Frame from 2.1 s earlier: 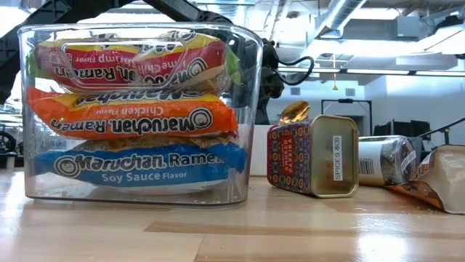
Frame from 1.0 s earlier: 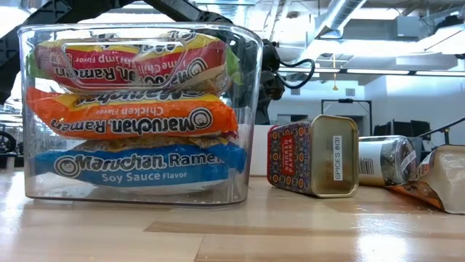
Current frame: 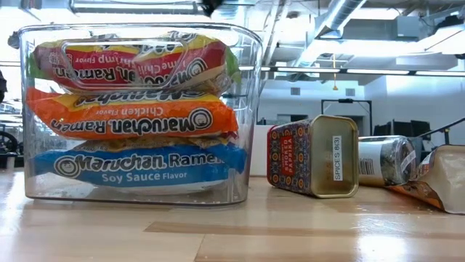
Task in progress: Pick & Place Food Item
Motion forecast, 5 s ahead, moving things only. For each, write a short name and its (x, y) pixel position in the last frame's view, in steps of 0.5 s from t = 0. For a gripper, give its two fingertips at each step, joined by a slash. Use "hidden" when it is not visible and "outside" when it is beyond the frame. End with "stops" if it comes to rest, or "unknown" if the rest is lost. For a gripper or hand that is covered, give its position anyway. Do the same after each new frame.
robot's right gripper: outside outside outside outside/(387, 16) (359, 68)/(376, 74) (372, 119)/(389, 122) (371, 76)/(400, 89) (357, 99)/(383, 109) (358, 126)/(383, 132) (368, 155)/(393, 157) (373, 162)/(392, 163)

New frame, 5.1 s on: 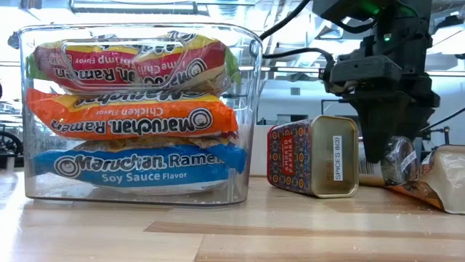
glass spice jar: (379, 160) (382, 149) (353, 86) (314, 7) hidden hidden hidden hidden hidden (206, 1) (206, 1)
robot's left gripper: outside outside outside outside outside outside outside outside outside (227, 3)/outside outside
robot's right gripper: (374, 162)/(392, 163) (373, 147)/(395, 153) (349, 84)/(373, 104) outside/(319, 9) outside outside outside outside outside outside outside

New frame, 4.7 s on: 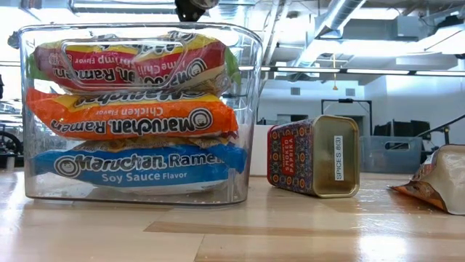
glass spice jar: (206, 1) (206, 1) hidden hidden (216, 0) (294, 21) (357, 31) (366, 60) (374, 90) (372, 112) (367, 132)
robot's left gripper: outside outside outside outside outside (206, 18)/outside outside outside outside (177, 5)/outside (177, 7)/outside
robot's right gripper: outside outside outside outside outside outside/(298, 6) (346, 10)/(369, 22) (366, 65)/(394, 66) (361, 80)/(385, 80) (357, 100)/(380, 99) (353, 119)/(375, 119)

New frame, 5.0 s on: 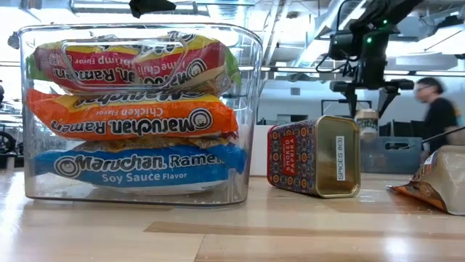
glass spice jar: (367, 132) (368, 141) (365, 148) (363, 147) stops
robot's left gripper: (177, 7)/outside (179, 11)/outside (183, 11)/outside (183, 12)/outside (183, 12)/outside (183, 11)/outside outside outside outside stops
robot's right gripper: (353, 119)/(375, 119) (355, 128)/(377, 128) (352, 136)/(373, 136) (347, 136)/(376, 135) (345, 111)/(374, 114) (326, 58)/(349, 78) outside outside outside outside outside/(365, 24)

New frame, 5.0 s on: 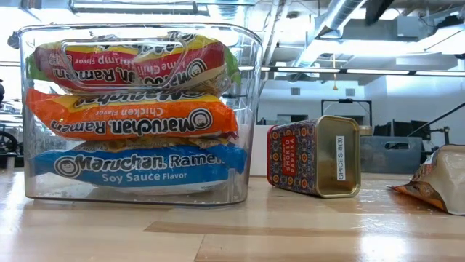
smoked paprika tin: (312, 156) (312, 156) (314, 156) (316, 156) (319, 155) (325, 140) (320, 58) (294, 0) hidden hidden hidden
robot's right gripper: outside/(365, 24) (297, 78)/(360, 91) (306, 113)/(364, 117) (307, 137)/(362, 138) (316, 140)/(359, 141) (341, 137)/(372, 134) (331, 22)/(359, 35) outside outside outside outside

